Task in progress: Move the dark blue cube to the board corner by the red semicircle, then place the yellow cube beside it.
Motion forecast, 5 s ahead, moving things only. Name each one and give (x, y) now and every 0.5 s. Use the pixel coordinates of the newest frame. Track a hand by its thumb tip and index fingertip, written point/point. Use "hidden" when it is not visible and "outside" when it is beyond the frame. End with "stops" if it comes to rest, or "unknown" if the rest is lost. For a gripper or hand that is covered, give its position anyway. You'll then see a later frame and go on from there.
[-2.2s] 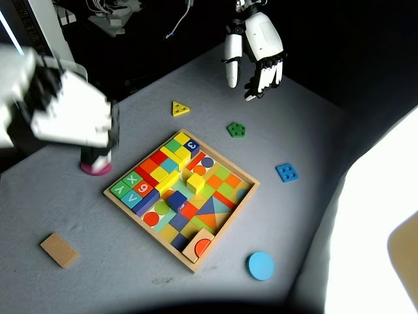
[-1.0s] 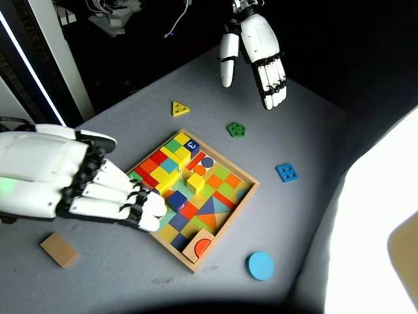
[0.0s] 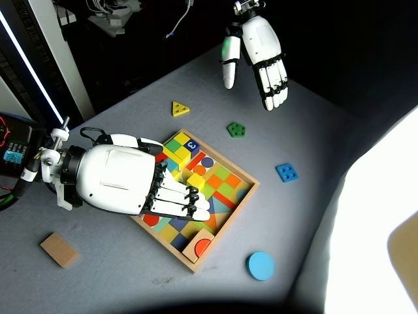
dark blue cube: hidden hidden hidden (176, 231) (180, 236) (183, 237) (184, 237) hidden hidden (181, 241) hidden
left robot hand: (163, 149)/(192, 192) (165, 154)/(191, 195) (167, 158)/(189, 197) (163, 181)/(185, 227) (164, 193)/(185, 242) (168, 200)/(191, 254) (173, 197)/(201, 253) (177, 187)/(201, 237) (174, 188)/(197, 234) (171, 192)/(196, 240) (180, 191)/(209, 245)

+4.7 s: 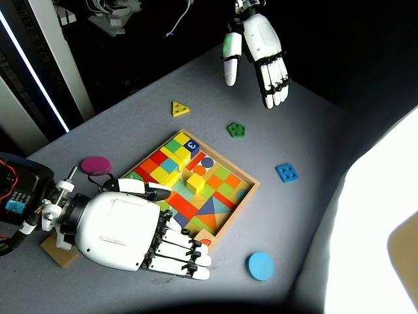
left robot hand: (170, 194)/(196, 243) (187, 190)/(217, 247) (187, 158)/(221, 203) (187, 135)/(222, 170) (184, 147)/(213, 183) (185, 141)/(215, 176) (184, 141)/(213, 175) (185, 163)/(214, 198) (183, 181)/(210, 220) (180, 184)/(208, 222) (178, 191)/(206, 232)

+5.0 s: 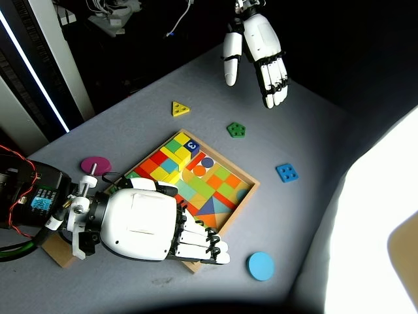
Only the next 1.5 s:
left robot hand: (178, 191)/(206, 232) (178, 199)/(210, 244) (147, 175)/(176, 225) (116, 151)/(142, 206)

